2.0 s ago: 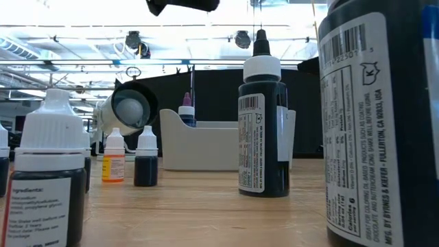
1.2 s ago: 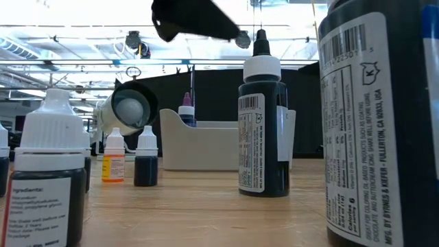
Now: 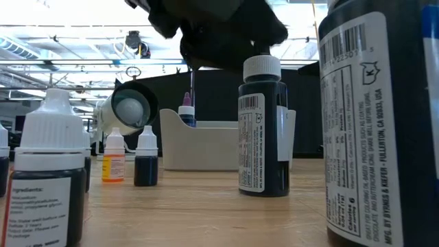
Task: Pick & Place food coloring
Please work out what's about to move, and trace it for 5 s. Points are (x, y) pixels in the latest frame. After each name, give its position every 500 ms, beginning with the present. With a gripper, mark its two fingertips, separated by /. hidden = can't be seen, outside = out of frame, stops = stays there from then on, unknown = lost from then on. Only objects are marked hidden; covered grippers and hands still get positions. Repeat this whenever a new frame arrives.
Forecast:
dark food coloring bottle with black nozzle: (263, 123) (263, 123) (263, 123) (262, 123) (262, 123) (263, 123) (246, 74) (228, 25) (214, 14) (201, 29) (188, 44)
robot's left gripper: (276, 65)/(287, 30) (273, 68)/(282, 39) (270, 77)/(280, 56) (267, 83)/(276, 63) (268, 82)/(276, 62) (271, 76)/(275, 65) (278, 46)/(281, 32) outside outside (201, 6)/outside (183, 22)/(191, 14)

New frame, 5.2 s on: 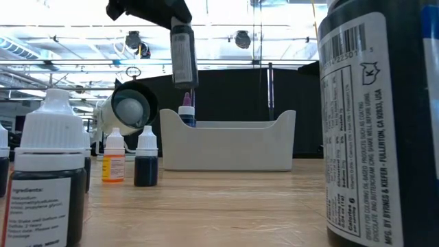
dark food coloring bottle with black nozzle: (183, 50) (191, 70) (188, 81) (183, 90) (179, 98) (179, 112) (176, 127) (174, 130) (178, 131) stops
robot's left gripper: (187, 29)/(195, 22) (193, 53)/(203, 48) (191, 54)/(201, 50) (184, 59)/(194, 56) (179, 74)/(188, 72) (184, 87)/(193, 86) (180, 104)/(189, 103) (178, 107)/(187, 106) (181, 112)/(189, 112) (179, 112)/(188, 111) (178, 118)/(186, 117)

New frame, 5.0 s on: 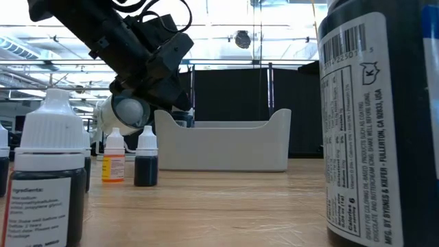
robot's left gripper: (178, 118)/(186, 117) (179, 113)/(187, 112) (176, 111)/(184, 111) (171, 115)/(180, 115) (174, 113)/(185, 112) (181, 107)/(192, 107) (177, 74)/(188, 69) (166, 30)/(167, 27) outside (153, 18)/(153, 18) (113, 23)/(113, 23)

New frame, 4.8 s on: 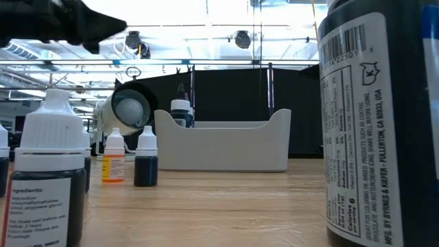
robot's left gripper: (126, 23)/(126, 23) (108, 34)/(108, 34) (109, 34)/(108, 34) (109, 27)/(107, 26) (108, 27)/(108, 26) (109, 27)/(107, 26) (108, 27)/(108, 27) (110, 29)/(107, 27) (109, 29)/(108, 28) stops
robot's right gripper: (303, 75)/(303, 75) (302, 75)/(302, 75) (303, 76)/(303, 76) (302, 60)/(302, 60) outside outside outside outside outside/(418, 39) outside/(412, 45) outside/(395, 78)

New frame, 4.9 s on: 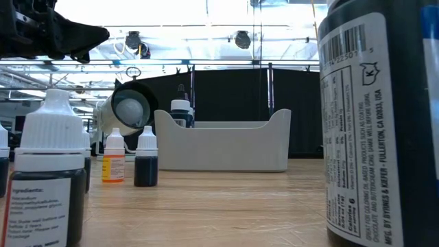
green food coloring bottle: hidden hidden hidden hidden hidden hidden hidden hidden (327, 32) (299, 13) (253, 19)
robot's right gripper: outside/(396, 75) outside/(392, 83) outside/(388, 91) outside/(396, 92) outside/(405, 91) outside/(407, 81) (438, 2)/(402, 21) outside outside outside outside

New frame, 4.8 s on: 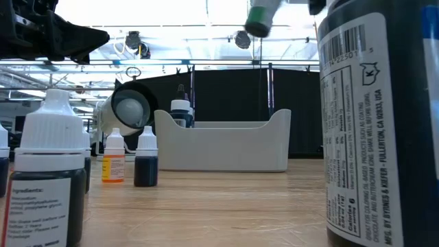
green food coloring bottle: (266, 3) (233, 44) (213, 80) (212, 97) (210, 103) (208, 108) (207, 114) (203, 124) (203, 131) stops
robot's right gripper: outside (225, 23)/(228, 31) (212, 65)/(217, 68) (209, 82)/(214, 84) (210, 85)/(215, 88) (208, 93)/(214, 95) (204, 100)/(209, 102) (200, 114)/(206, 115) (199, 117)/(205, 118) (199, 122)/(205, 123) (197, 127)/(204, 127)

